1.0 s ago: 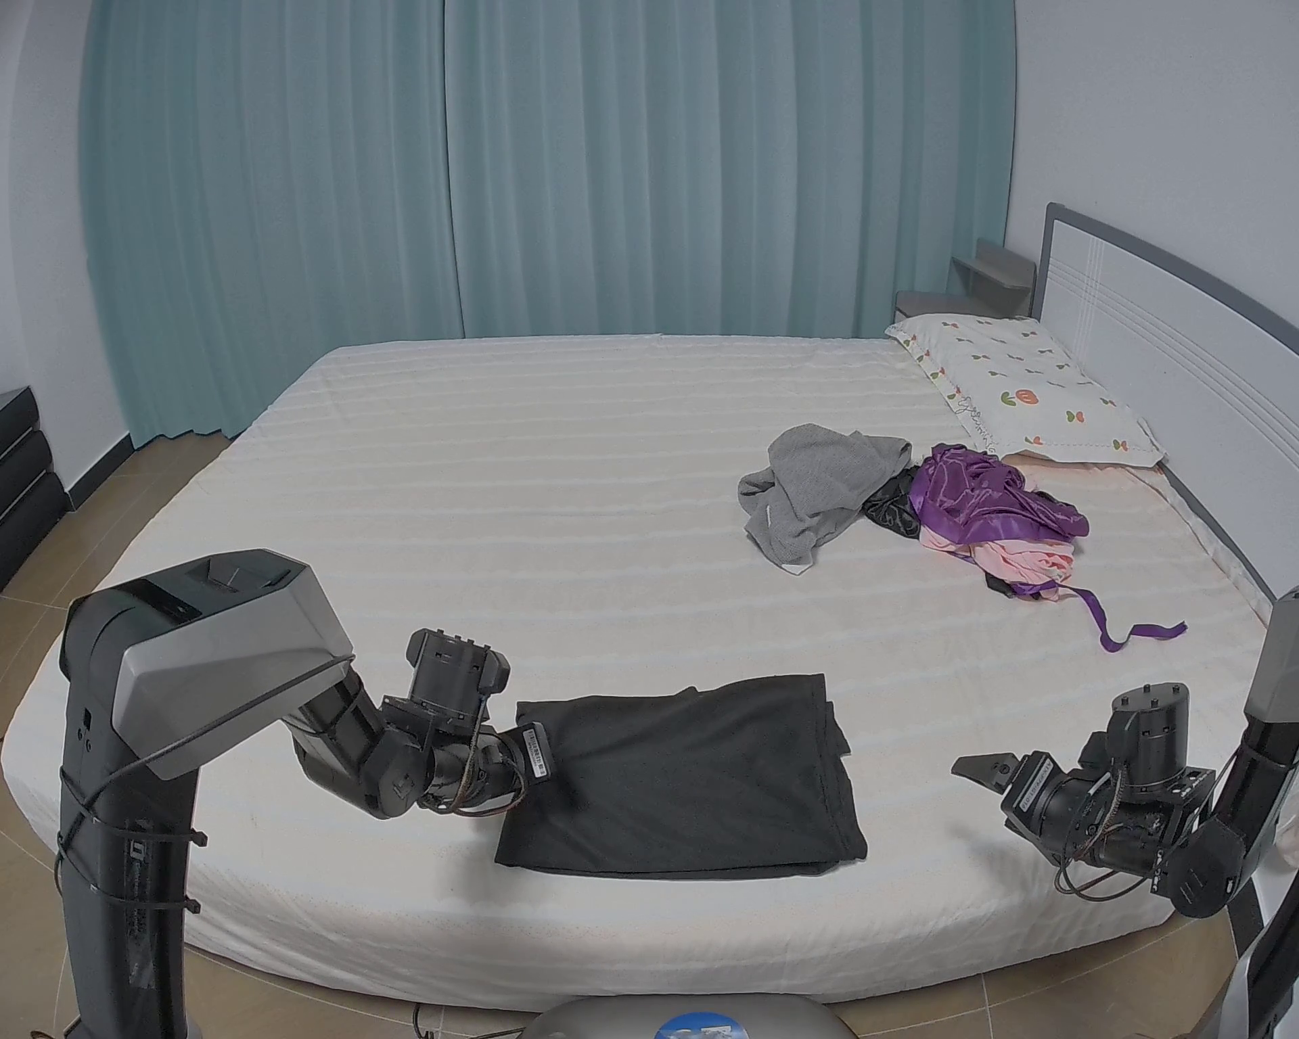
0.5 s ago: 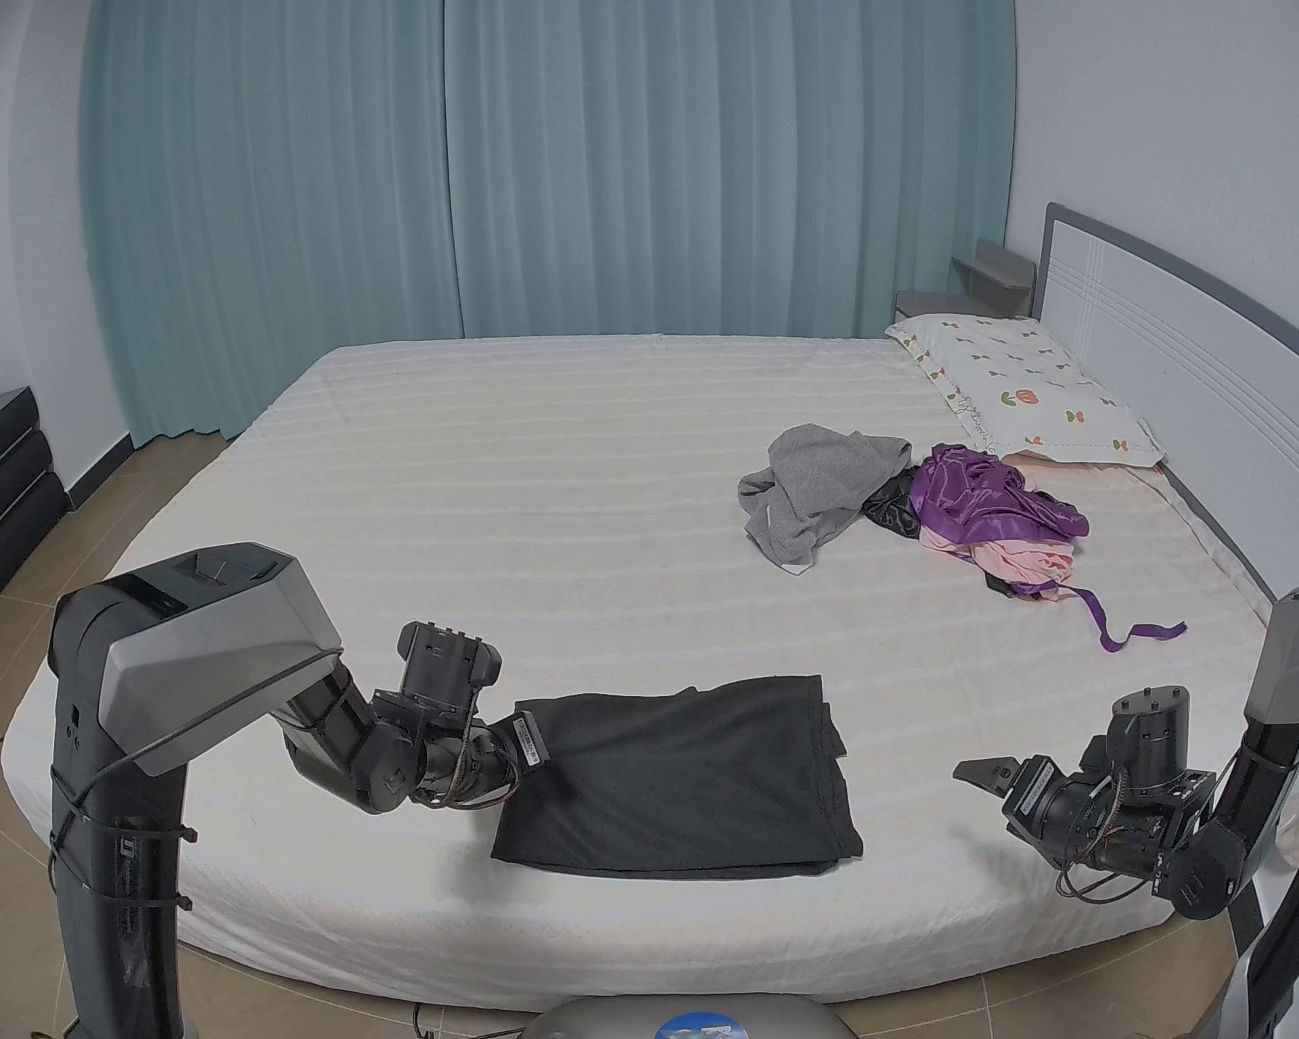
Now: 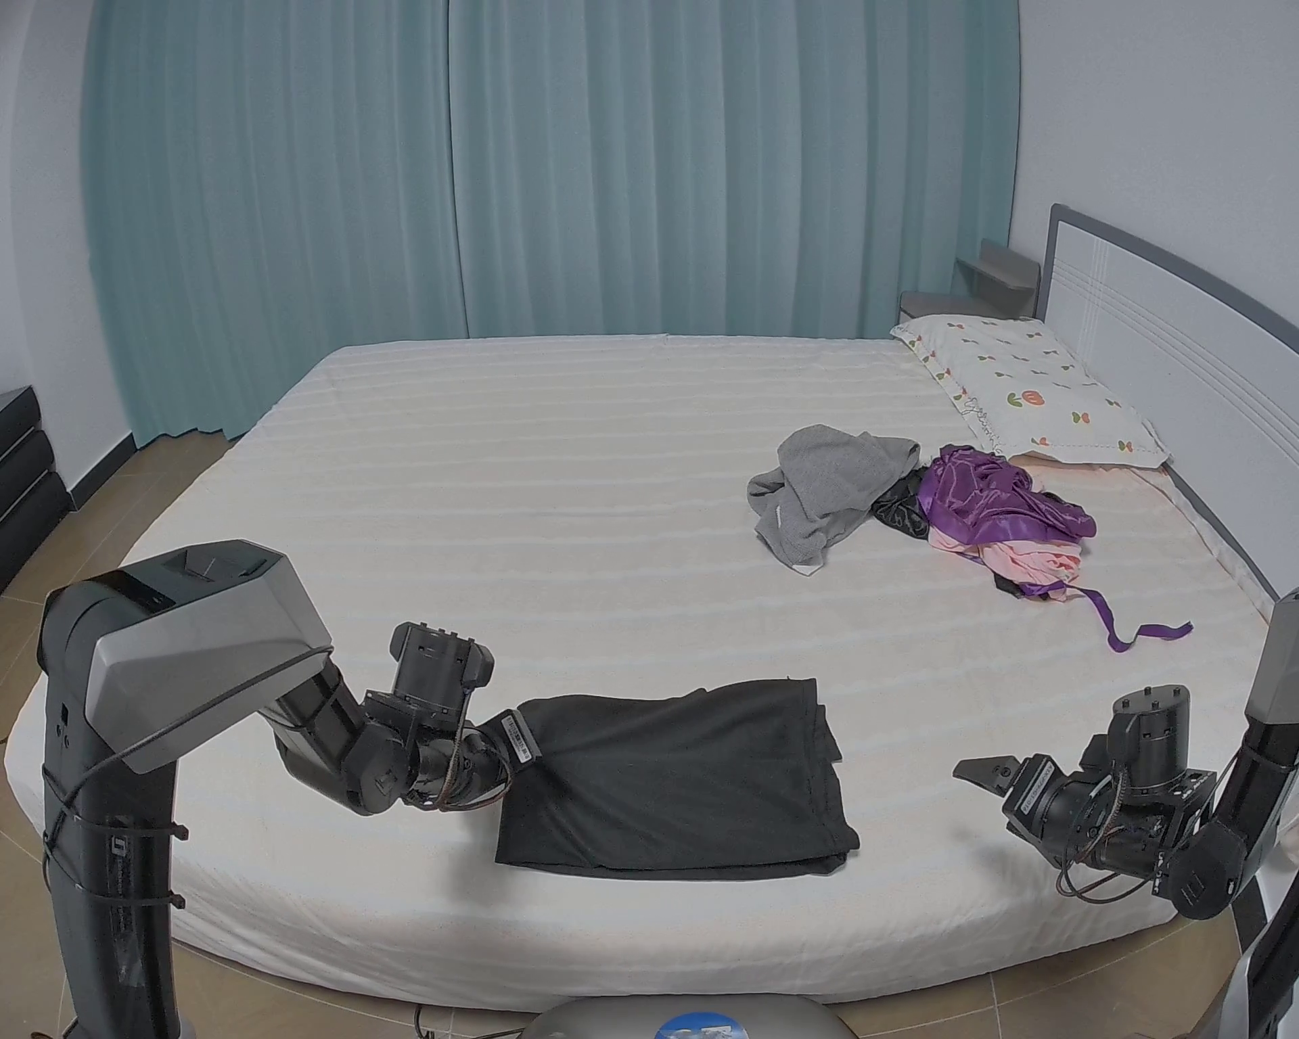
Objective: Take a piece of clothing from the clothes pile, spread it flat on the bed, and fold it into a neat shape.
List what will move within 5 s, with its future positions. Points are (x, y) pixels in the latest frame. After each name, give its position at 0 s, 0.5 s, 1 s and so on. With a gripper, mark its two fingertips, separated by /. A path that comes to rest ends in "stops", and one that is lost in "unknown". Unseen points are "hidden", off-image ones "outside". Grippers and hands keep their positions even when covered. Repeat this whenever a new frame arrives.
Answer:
black folded garment: (676, 783) (652, 787) (630, 792) (617, 796) (614, 802) stops
robot's left gripper: (515, 763)/(521, 760) (488, 768)/(494, 764) (463, 766)/(468, 762) (455, 773)/(460, 769) (452, 780)/(457, 776) (420, 800)/(487, 745) (397, 789)/(458, 726) (321, 754)/(372, 682) (172, 689)/(237, 626) (27, 681)/(95, 629) outside
robot's right gripper: (959, 771)/(1011, 824) (960, 770)/(1011, 824) (960, 770)/(1011, 823) (958, 772)/(1009, 825) (957, 774)/(1009, 827) (958, 774)/(1010, 827) (962, 766)/(1012, 820) (1005, 727)/(1057, 777) (1098, 694)/(1162, 720) (1188, 764)/(1249, 767) (1255, 770)/outside

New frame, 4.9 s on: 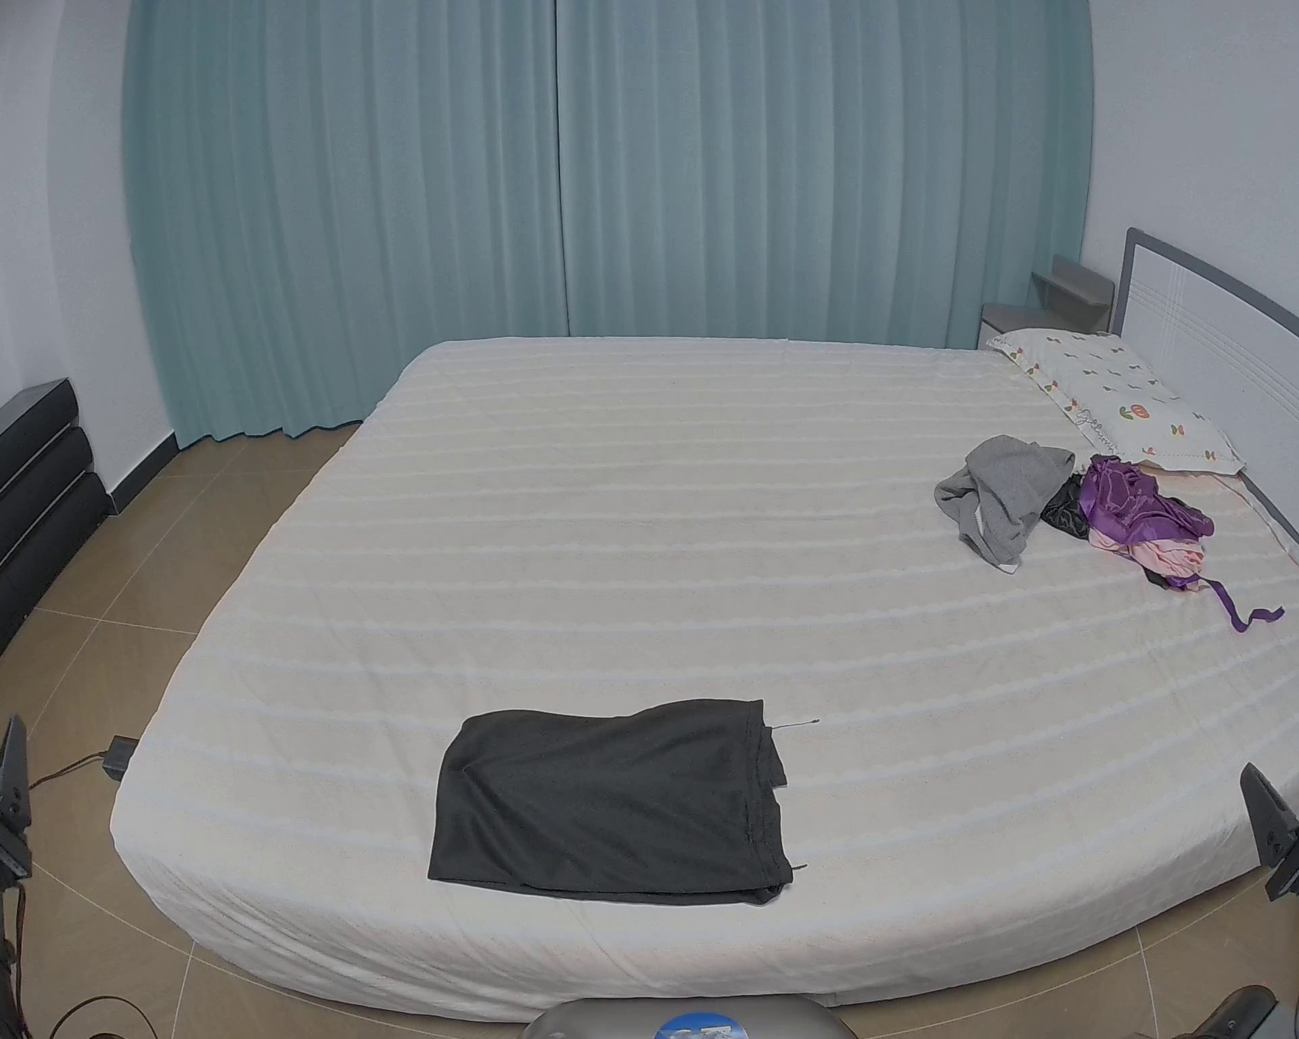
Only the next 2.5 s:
robot's left gripper: outside/(18, 717) outside outside outside/(59, 837) (59, 853)/(147, 910) (65, 865)/(156, 917)
robot's right gripper: (1246, 767)/outside (1277, 816)/outside outside (1238, 855)/outside (1212, 882)/(1283, 833) (1212, 882)/(1283, 832)

